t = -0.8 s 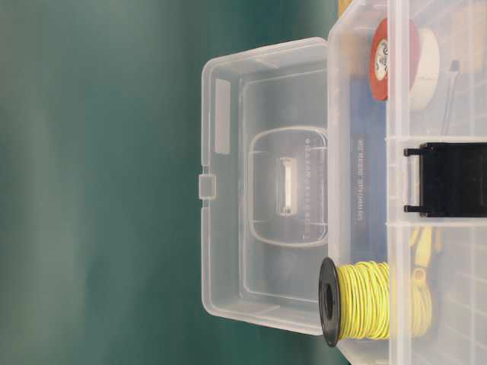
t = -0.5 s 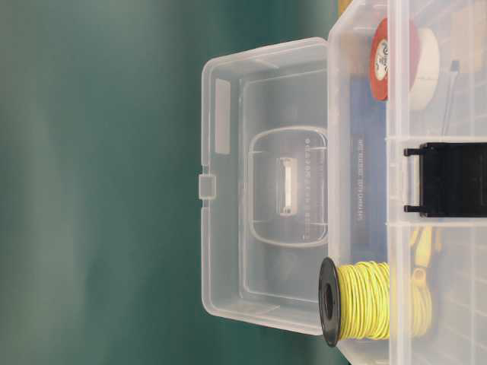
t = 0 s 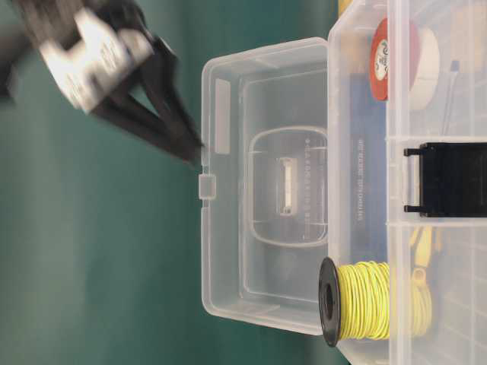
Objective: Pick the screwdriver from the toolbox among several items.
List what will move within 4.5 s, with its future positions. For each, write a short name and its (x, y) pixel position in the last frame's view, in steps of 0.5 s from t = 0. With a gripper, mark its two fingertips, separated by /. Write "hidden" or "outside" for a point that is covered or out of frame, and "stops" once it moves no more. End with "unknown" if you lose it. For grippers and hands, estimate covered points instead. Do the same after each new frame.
yellow and black screwdriver: (435, 179) (435, 179) (434, 178) (394, 169) (248, 158) hidden hidden hidden hidden hidden
black robot gripper: (195, 165)/(205, 149) (334, 203)/(335, 184) (442, 230)/(436, 211) (397, 219)/(394, 203) (250, 212)/(255, 192) outside outside outside (248, 191)/(255, 181) outside

